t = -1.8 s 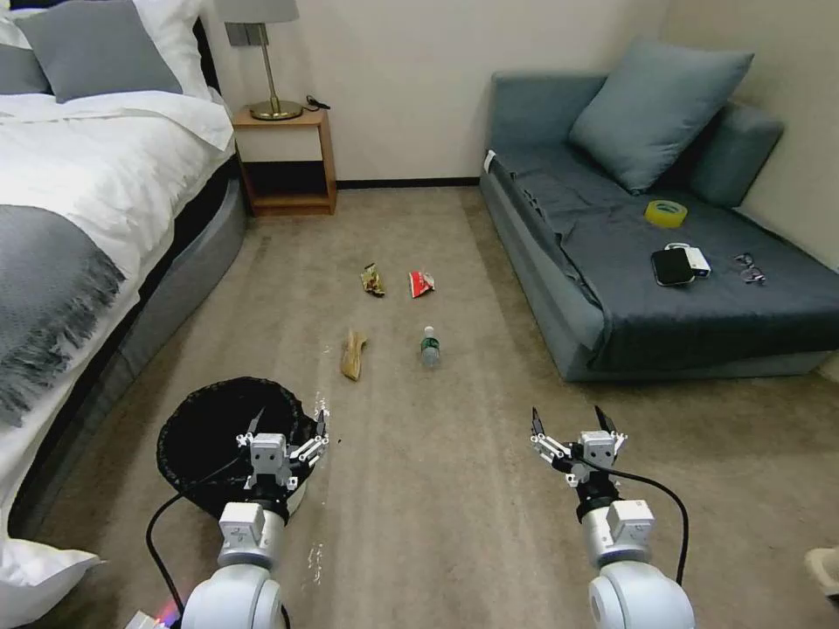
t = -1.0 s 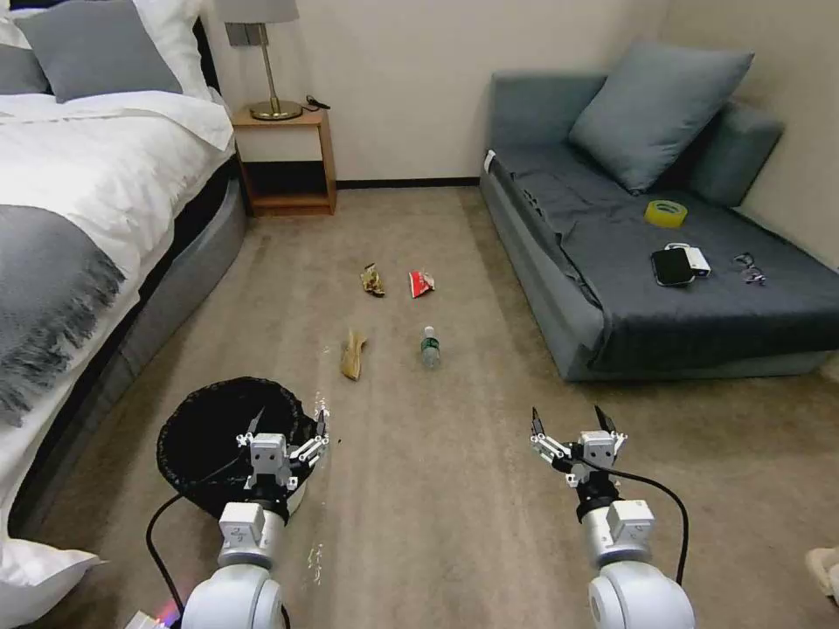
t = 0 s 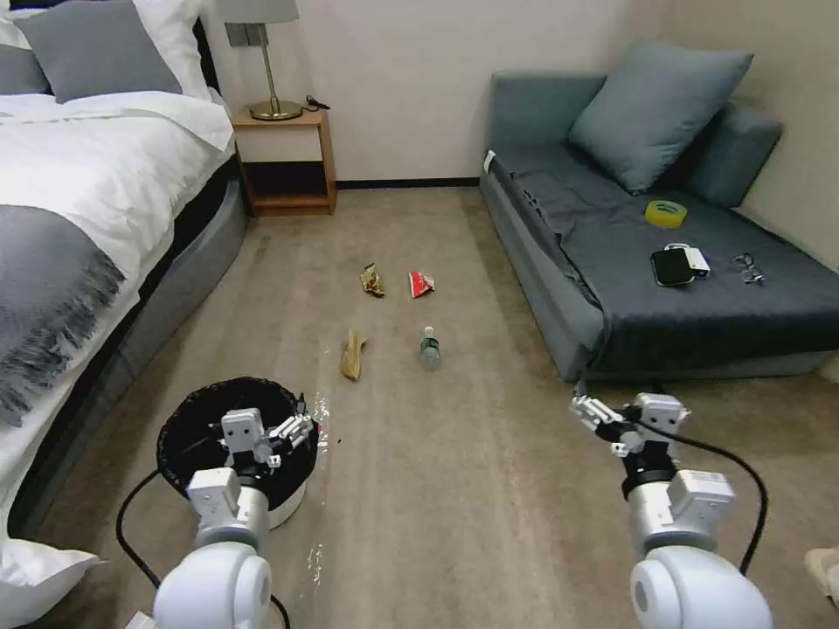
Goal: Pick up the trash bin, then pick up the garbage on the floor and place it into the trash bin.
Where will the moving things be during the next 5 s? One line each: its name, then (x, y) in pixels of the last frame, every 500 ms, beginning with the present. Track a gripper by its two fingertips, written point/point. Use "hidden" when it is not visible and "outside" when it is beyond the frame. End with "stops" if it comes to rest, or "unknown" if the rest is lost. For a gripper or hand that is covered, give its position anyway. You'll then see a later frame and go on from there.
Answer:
plastic bottle with green label: (430, 349) (430, 349) (430, 349) (430, 349) (430, 349) (430, 349) (430, 349) (430, 349) (430, 349) (431, 354) (432, 373)
brown paper wrapper: (353, 355) (353, 355) (353, 355) (353, 355) (353, 355) (353, 355) (353, 355) (353, 355) (353, 355) (352, 360) (349, 380)
robot's left gripper: (236, 410)/(299, 401) (169, 427)/(234, 409) (97, 457)/(166, 429) (126, 470)/(186, 443) (135, 473)/(191, 445) (156, 468)/(189, 450) (182, 462)/(185, 460) (176, 444)/(178, 442) (155, 439)/(157, 437) stops
robot's right gripper: (655, 384)/(583, 376) (660, 387)/(589, 378) (656, 386)/(586, 377) (656, 385)/(586, 376) (657, 385)/(586, 377) (659, 384)/(588, 376) (660, 383)/(589, 375) (655, 363)/(586, 355) (654, 357)/(587, 348) (649, 356)/(582, 349) (648, 357)/(581, 351)

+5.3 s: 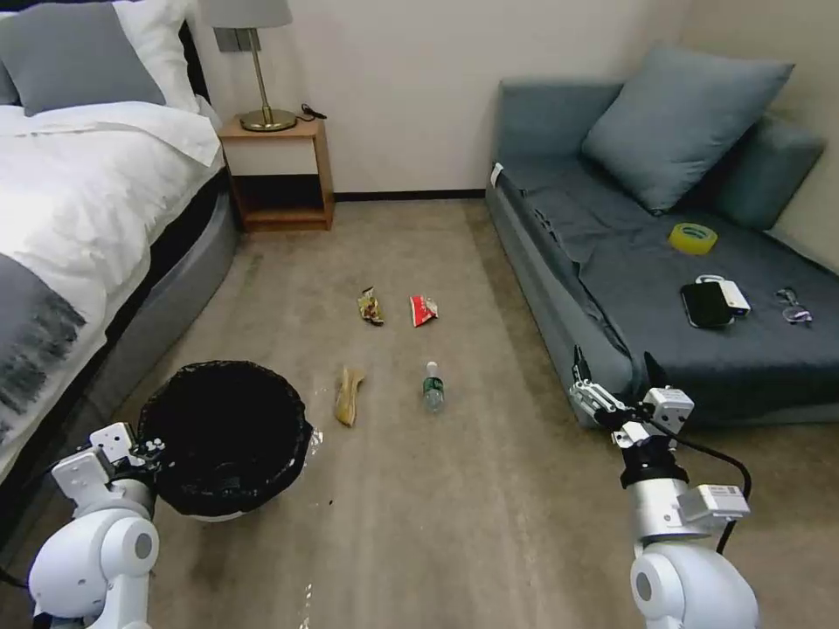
plastic bottle with green label: (434, 389) (434, 411) (434, 444) (436, 484) (437, 513) (438, 518) (438, 518) (438, 518) (435, 518) (433, 512) (410, 469)
brown paper wrapper: (347, 396) (342, 419) (337, 454) (330, 496) (326, 527) stops
red and white snack packet: (422, 311) (422, 324) (421, 344) (422, 368) (423, 385) stops
gold foil snack wrapper: (370, 307) (368, 321) (364, 341) (361, 365) (359, 382) stops
robot's left gripper: (152, 439)/(154, 438) (143, 437)/(145, 436) (137, 437)/(139, 436) (135, 438)/(137, 437) (136, 437)/(139, 436) (161, 429)/(163, 428) (156, 434)/(158, 433) (150, 444)/(152, 443) (140, 447)/(143, 446) (139, 447)/(142, 446) (154, 448)/(156, 446)
robot's right gripper: (646, 358)/(579, 352) (642, 358)/(575, 354) (639, 358)/(572, 355) (631, 357)/(565, 354) (617, 349)/(552, 350) (513, 407)/(464, 405) (495, 470)/(452, 480) (457, 493)/(417, 508) (448, 506)/(417, 520) (437, 512)/(423, 519) (438, 457)/(431, 460)

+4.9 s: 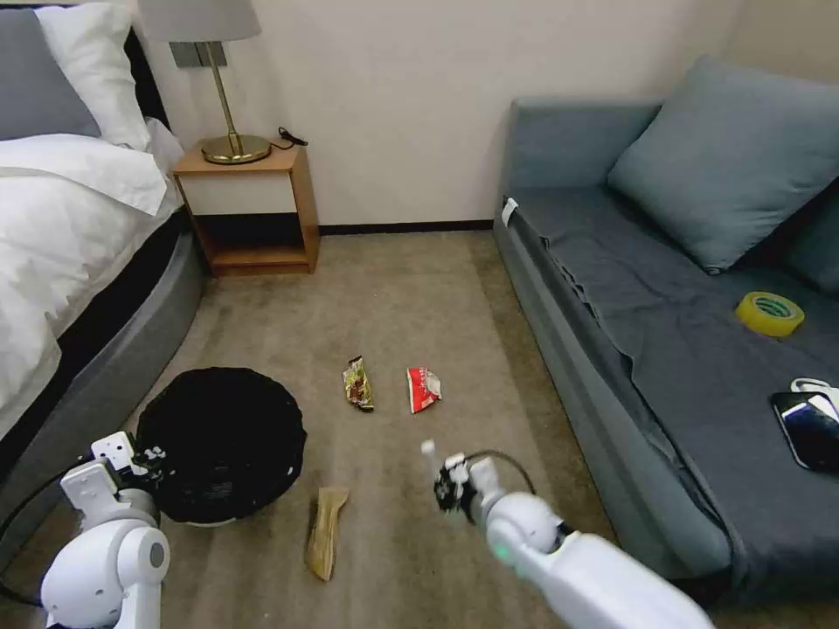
white trash bin with black liner: (220, 447) (244, 455) (245, 451) (244, 449) (233, 449) (223, 447) (224, 450) (224, 454) (223, 459) stops
plastic bottle with green label: (443, 486) (277, 398) (240, 447) (258, 480) (259, 481) (253, 478) (253, 480) (252, 484) (250, 489) stops
brown paper wrapper: (325, 533) (325, 533) (325, 533) (325, 533) (325, 533) (325, 533) (325, 533) (325, 533) (325, 533) (326, 532) (335, 488)
robot's left gripper: (148, 446)/(151, 445) (173, 452)/(175, 451) (175, 450)/(177, 449) (174, 450)/(176, 449) (160, 449)/(162, 448) (148, 448)/(150, 447) (148, 453)/(150, 452) (149, 456)/(152, 455) (148, 460)/(151, 459) stops
robot's right gripper: (445, 480)/(439, 483) (301, 387)/(293, 390) (247, 443)/(231, 450) (269, 429)/(223, 451) (334, 355)/(280, 374) (384, 405)/(339, 425) (360, 482)/(318, 512) (350, 514)/(310, 549) (342, 533)/(307, 567) (331, 542)/(317, 556) (330, 534)/(330, 534)

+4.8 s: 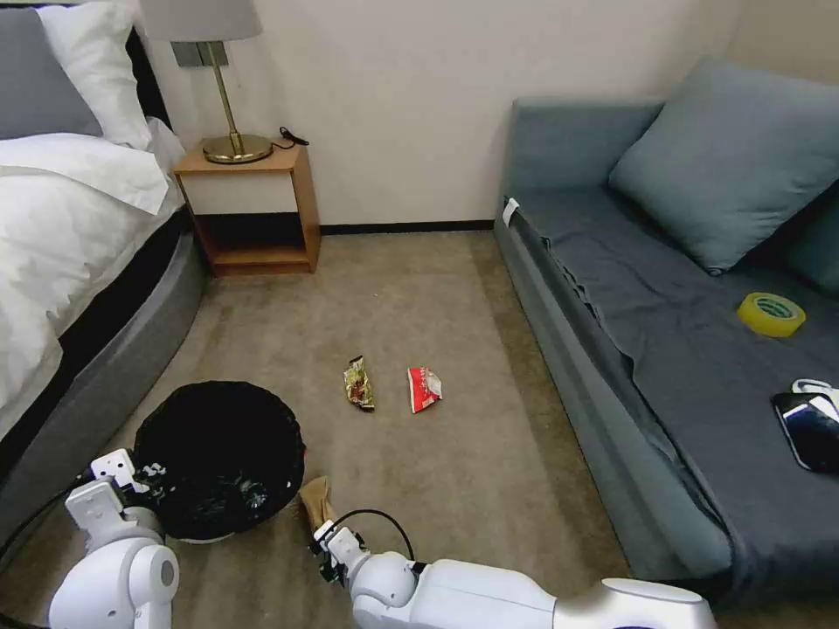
white trash bin with black liner: (219, 461) (217, 459) (232, 459) (241, 457) (241, 456) (237, 455) (229, 453) (226, 447) stops
plastic bottle with green label: (248, 491) (246, 490) (258, 490) (266, 489) (266, 486) (263, 484) (257, 481) stops
brown paper wrapper: (321, 524) (356, 434) (305, 381) (241, 425) (240, 482) (237, 481) (230, 480) stops
red and white snack packet: (423, 389) (423, 389) (423, 389) (423, 389) (423, 389) (423, 389) (423, 389) (423, 391) (425, 427) (426, 470) (428, 497)
gold foil snack wrapper: (358, 385) (358, 385) (358, 385) (358, 385) (358, 385) (358, 385) (358, 385) (358, 387) (354, 422) (349, 465) (346, 491)
robot's left gripper: (145, 463)/(147, 462) (141, 460)/(143, 459) (159, 460)/(161, 458) (171, 457)/(173, 456) (170, 455)/(172, 454) (164, 453)/(166, 452) (154, 454)/(155, 453) stops
robot's right gripper: (330, 544)/(328, 546) (353, 463)/(353, 463) (315, 405)/(315, 405) (249, 459)/(249, 459) (265, 436)/(235, 453) (424, 268)/(370, 288) (601, 306)/(533, 310) (579, 361)/(512, 362) (571, 357)/(506, 359) (567, 357)/(503, 360) (529, 351)/(470, 355)

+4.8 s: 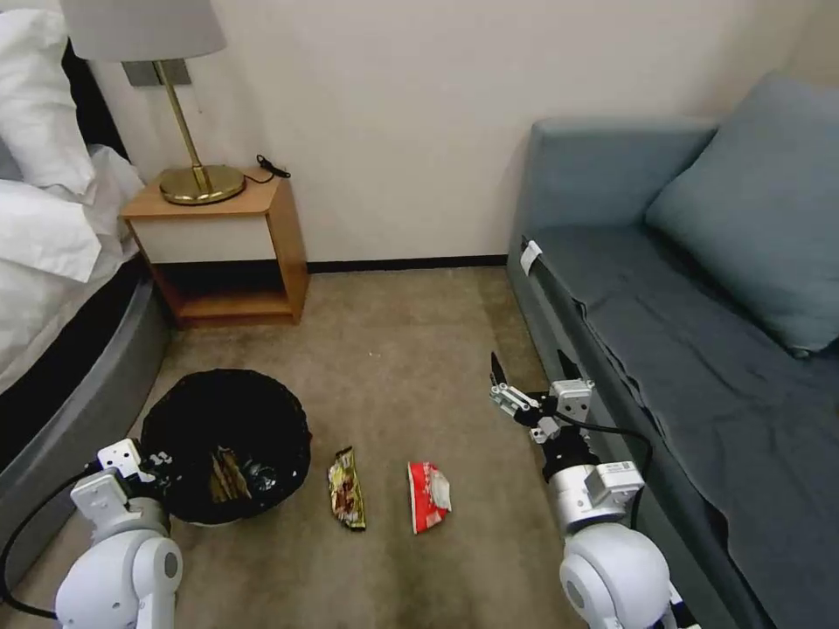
white trash bin with black liner: (225, 447) (220, 450) (214, 454) (209, 457) (205, 457) (205, 457) (206, 457) (216, 457) (223, 457) (228, 457) (233, 457)
plastic bottle with green label: (256, 476) (251, 479) (245, 483) (240, 486) (237, 486) (237, 486) (237, 486) (247, 487) (252, 487) (257, 487) (261, 487)
brown paper wrapper: (229, 474) (224, 478) (218, 482) (212, 486) (209, 486) (209, 486) (210, 486) (218, 486) (224, 486) (228, 486) (232, 486)
red and white snack packet: (427, 497) (428, 497) (429, 498) (429, 498) (428, 498) (424, 499) (420, 499) (374, 415) (324, 422) (275, 456) (225, 490)
robot's left gripper: (153, 451)/(155, 450) (146, 454)/(148, 453) (141, 458)/(142, 457) (132, 462)/(134, 461) (128, 463)/(130, 462) (127, 462)/(129, 461) (130, 462)/(132, 461) (140, 460)/(142, 459) (159, 460)/(161, 459) stops
robot's right gripper: (559, 355)/(495, 359) (482, 378)/(432, 386) (451, 442)/(408, 453) (456, 474)/(416, 490) (451, 486)/(415, 503) (439, 500)/(423, 509) (432, 502)/(432, 502) (411, 428)/(410, 428) (292, 396)/(292, 396) (251, 450)/(236, 457) (322, 358)/(277, 371)

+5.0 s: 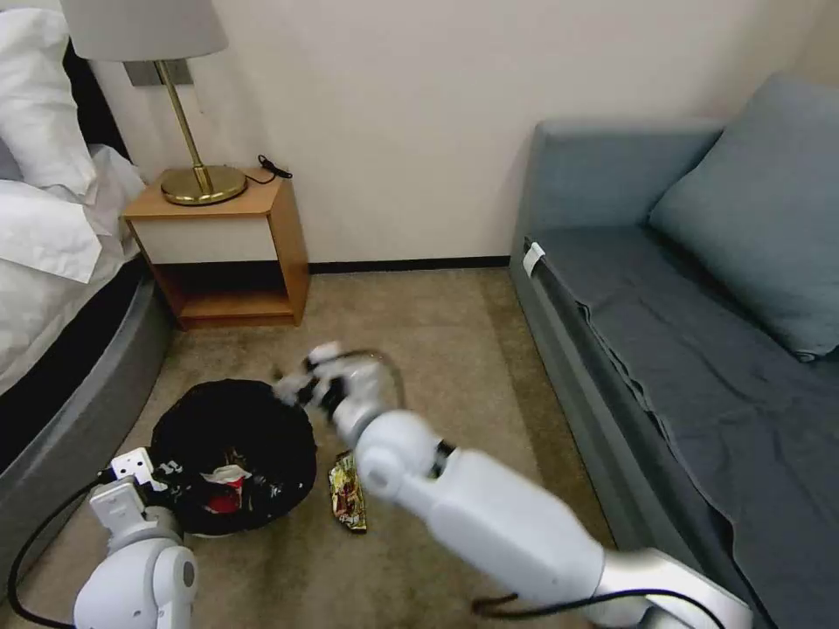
gold foil snack wrapper: (347, 493) (347, 493) (347, 493) (347, 493) (347, 493) (346, 492) (337, 490) (334, 486) (337, 467) (335, 384) (259, 373)
robot's right gripper: (322, 358)/(277, 371) (399, 354)/(356, 376) (373, 442)/(332, 467) (374, 481)/(337, 511) (375, 491)/(341, 523) (374, 496)/(343, 527) (360, 510)/(345, 526) (358, 512)/(351, 520) (356, 507)/(356, 507) (366, 396)/(366, 396) (267, 444)/(267, 444)

